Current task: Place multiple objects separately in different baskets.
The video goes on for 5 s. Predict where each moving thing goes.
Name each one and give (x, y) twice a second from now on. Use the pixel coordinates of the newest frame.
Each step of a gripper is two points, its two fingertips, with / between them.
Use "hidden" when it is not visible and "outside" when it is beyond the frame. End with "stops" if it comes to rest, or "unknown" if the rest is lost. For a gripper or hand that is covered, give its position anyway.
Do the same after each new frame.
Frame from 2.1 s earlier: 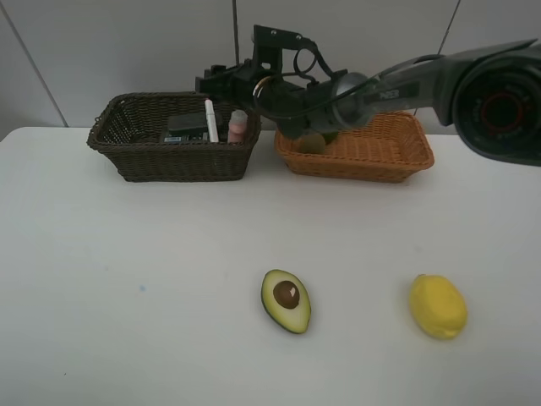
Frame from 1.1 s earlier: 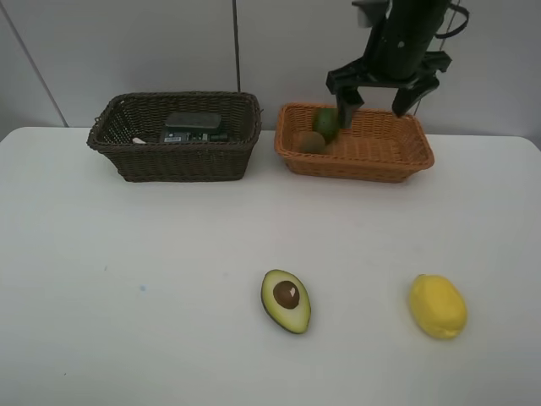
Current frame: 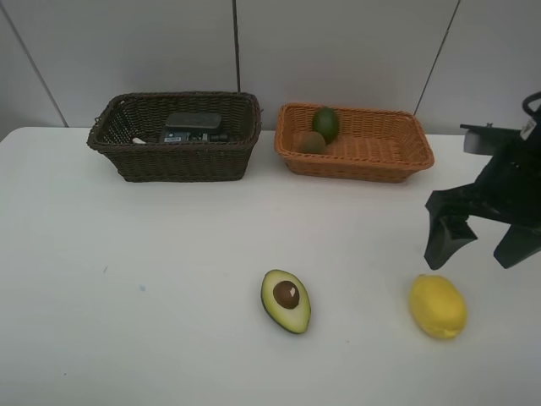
yellow lemon: (438, 306) (438, 306) (435, 308) (433, 308) (435, 307) (424, 260) (403, 183) (381, 123) (355, 133) (348, 140) (349, 140)
dark green lime: (325, 125) (325, 125) (325, 125) (325, 125) (325, 125) (325, 125) (325, 125) (325, 125) (320, 125) (304, 127) (304, 127)
black robot gripper: (433, 268)/(504, 266) (413, 298)/(479, 293) (404, 314)/(465, 302) (403, 326)/(464, 312) (406, 334)/(461, 322) (399, 284)/(446, 276) (382, 201)/(422, 196) (363, 136)/(401, 134) (347, 137)/(393, 135) (350, 137)/(405, 134) (327, 232)/(391, 219)

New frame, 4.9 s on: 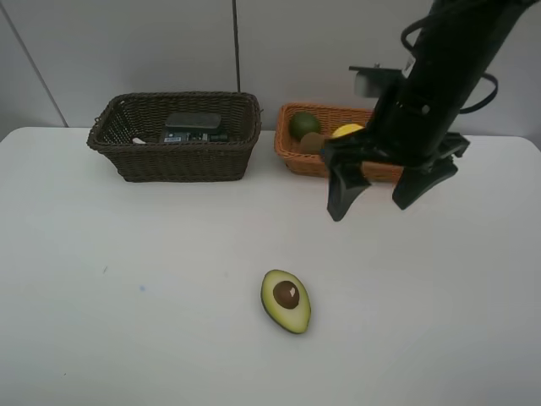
avocado half: (286, 301) (286, 301) (288, 300) (285, 306) (293, 310) (313, 288) (352, 217) (390, 147) (396, 141) stops
black robot gripper: (336, 220)/(401, 208) (280, 297)/(339, 276) (267, 318)/(325, 297) (265, 317)/(321, 297) (274, 319)/(319, 301) (297, 293)/(332, 279) (337, 214)/(370, 208) (377, 135)/(408, 138) (386, 119)/(427, 121) (443, 102)/(494, 102) outside

